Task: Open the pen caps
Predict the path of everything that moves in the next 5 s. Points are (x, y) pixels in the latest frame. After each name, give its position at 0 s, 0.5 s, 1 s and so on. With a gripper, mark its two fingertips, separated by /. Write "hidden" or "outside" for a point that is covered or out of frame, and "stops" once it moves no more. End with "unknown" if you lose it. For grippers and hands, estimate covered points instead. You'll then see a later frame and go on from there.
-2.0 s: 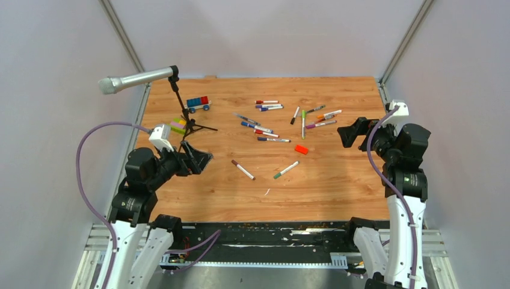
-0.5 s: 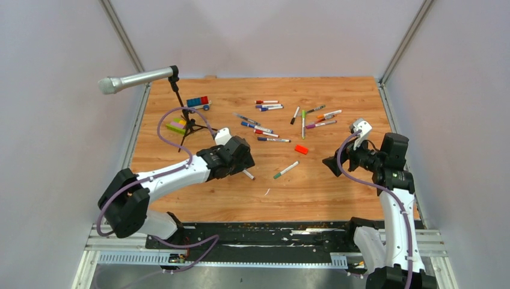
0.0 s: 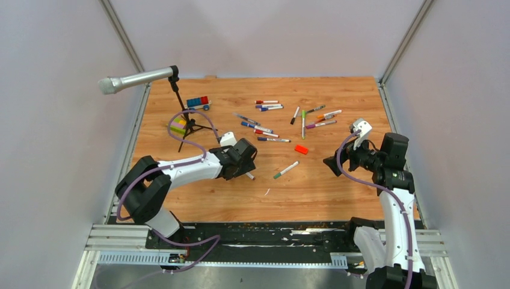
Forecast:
white marker body with brown tip: (245, 172) (245, 172) (245, 172) (245, 172) (242, 172) (246, 166) (271, 155) (295, 152) (303, 152) stops
brown marker cap: hidden hidden hidden hidden hidden (249, 149) (271, 139) (295, 134) (304, 135) stops
robot's left gripper: (234, 172)/(250, 166) (239, 170)/(251, 165) (240, 171)/(247, 169) (239, 170)/(246, 169) (239, 170)/(242, 170) (241, 168)/(241, 168) (271, 151)/(271, 151) (298, 148)/(298, 148) (305, 149)/(305, 149) (305, 150)/(305, 150) (303, 150)/(308, 152)
robot's right gripper: (323, 160)/(340, 146) (323, 160)/(340, 146) (323, 161)/(341, 147) (324, 161)/(341, 147) (324, 161)/(341, 147) (322, 162)/(338, 148) (306, 168)/(310, 154) (300, 169)/(301, 158) (299, 163)/(300, 159) stops

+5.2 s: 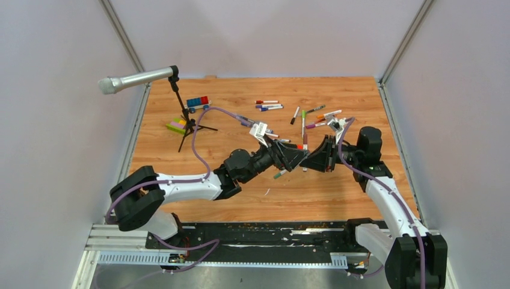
white marker body with brown tip: (304, 156) (305, 160) (305, 161) (304, 161) (304, 158) (313, 154) (325, 148) (329, 143) (330, 145) (330, 148) (331, 152)
brown marker cap: (305, 139) (304, 143) (304, 144) (294, 115) (280, 80) hidden hidden hidden hidden hidden hidden
robot's left gripper: (297, 145)/(309, 151) (295, 138)/(303, 144) (306, 142)/(308, 144) (308, 130)/(308, 130) (273, 80)/(273, 80) (250, 129)/(250, 129) (225, 157)/(225, 157) (213, 162)/(213, 162) (209, 164)/(209, 164) (209, 162)/(211, 161) (205, 160)/(217, 159)
robot's right gripper: (299, 163)/(299, 162) (300, 169)/(299, 167) (299, 168)/(299, 167) (299, 160)/(299, 159) (297, 169)/(297, 167) (309, 161)/(310, 159) (322, 154)/(324, 153) (328, 150)/(330, 150) (331, 156)/(333, 156) (329, 156)/(334, 156) (330, 150)/(339, 148)

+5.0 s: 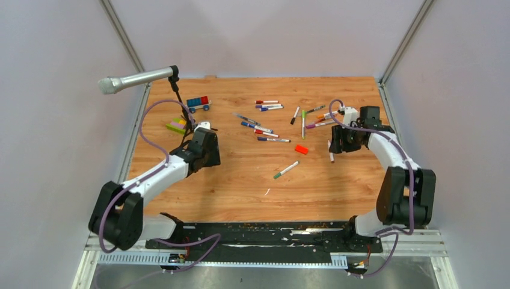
white marker body with green tip: (288, 168) (288, 168) (288, 168) (288, 168) (288, 168) (288, 168) (288, 167) (291, 166) (296, 164) (306, 161) (309, 164)
dark green marker cap: (277, 176) (277, 176) (277, 176) (277, 176) (277, 176) (277, 176) (277, 175) (282, 177) (290, 178) (302, 177) (305, 181)
robot's left gripper: (205, 160)/(217, 159) (234, 163)/(245, 165) (264, 158)/(277, 165) (279, 165)/(287, 171) (282, 167)/(287, 171) (284, 169)/(287, 171) (284, 171)/(284, 171) (286, 168)/(286, 168) (295, 168)/(295, 168) (306, 165)/(306, 165) (309, 169)/(309, 169)
robot's right gripper: (330, 150)/(339, 149) (323, 160)/(331, 152) (320, 164)/(328, 154) (321, 164)/(329, 155) (322, 163)/(330, 154) (322, 163)/(330, 154) (322, 163)/(330, 154) (319, 165)/(325, 155) (312, 169)/(314, 158) (307, 160)/(309, 155) (306, 158)/(306, 158)

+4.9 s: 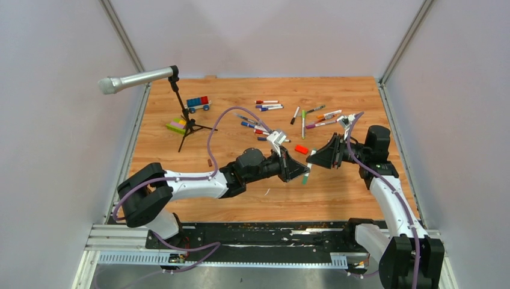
white marker body with green tip: (309, 164) (310, 164) (310, 164) (310, 164) (312, 155) (316, 135) (319, 116) (322, 113) (338, 129) (341, 144) (339, 150)
dark green marker cap: (305, 180) (305, 181) (306, 181) (307, 182) (304, 190) (300, 206) (295, 223) (290, 219) (272, 196) (256, 187) (249, 186)
robot's left gripper: (309, 169)/(309, 169) (302, 171)/(311, 178) (304, 180)/(309, 184) (307, 181)/(309, 184) (310, 177)/(310, 177) (309, 165)/(309, 165) (308, 189)/(308, 189) (292, 222)/(292, 222) (272, 196)/(272, 196) (256, 187)/(256, 187) (250, 186)/(250, 186)
robot's right gripper: (306, 159)/(306, 157) (306, 160)/(306, 159) (305, 160)/(306, 159) (305, 160)/(306, 159) (306, 151)/(307, 150) (306, 135)/(307, 135) (310, 122)/(311, 121) (319, 103)/(320, 102) (338, 123)/(339, 122) (339, 139)/(341, 139) (335, 144)/(338, 144)

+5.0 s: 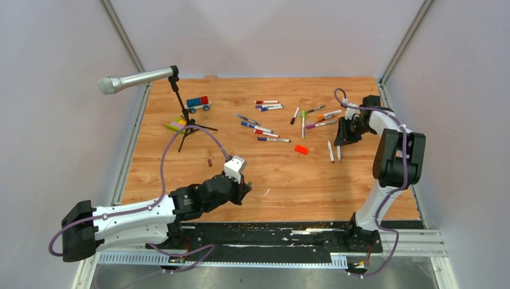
dark green marker cap: (249, 186) (246, 184) (237, 176) hidden hidden hidden (218, 164) stops
robot's left gripper: (250, 186)/(250, 186) (247, 184)/(247, 184) (231, 175)/(231, 175) (220, 163)/(220, 163) (215, 164)/(218, 164) (212, 161)/(222, 162) (216, 167)/(231, 168) (218, 176)/(235, 178) stops
robot's right gripper: (335, 144)/(338, 144) (334, 146)/(338, 146) (331, 144)/(338, 140) (328, 152)/(335, 147) (328, 151)/(336, 146) (328, 151)/(335, 146) (323, 155)/(329, 148) (307, 165)/(308, 149) (299, 152)/(301, 140) (296, 139)/(303, 129) (300, 133)/(305, 130)

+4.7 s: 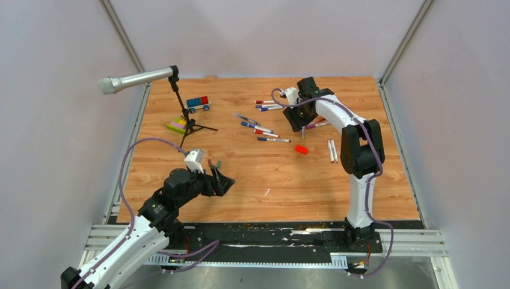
white marker body with lime tip: (303, 127) (302, 127) (302, 128) (300, 131) (300, 137) (299, 145) (298, 148) (296, 150) (299, 154) (303, 157) (297, 161)
lime green marker cap: hidden hidden hidden (292, 120) (292, 124) (291, 131) (290, 134) (289, 136) (292, 140) (295, 142) (258, 94)
robot's left gripper: (217, 178)/(233, 180) (218, 179)/(234, 180) (219, 179)/(235, 180) (225, 177)/(239, 177) (236, 168)/(244, 171) (252, 145)/(262, 148) (274, 137)/(288, 137) (287, 131)/(293, 131) (295, 135)/(295, 135) (299, 139)/(299, 139) (256, 87)/(256, 87)
robot's right gripper: (295, 131)/(303, 125) (300, 134)/(305, 131) (301, 136)/(303, 136) (302, 142)/(303, 141) (303, 145)/(304, 144) (302, 158)/(303, 156) (301, 159)/(301, 157) (299, 160)/(300, 159) (297, 165)/(299, 154) (295, 158)/(295, 158) (291, 166)/(291, 165)

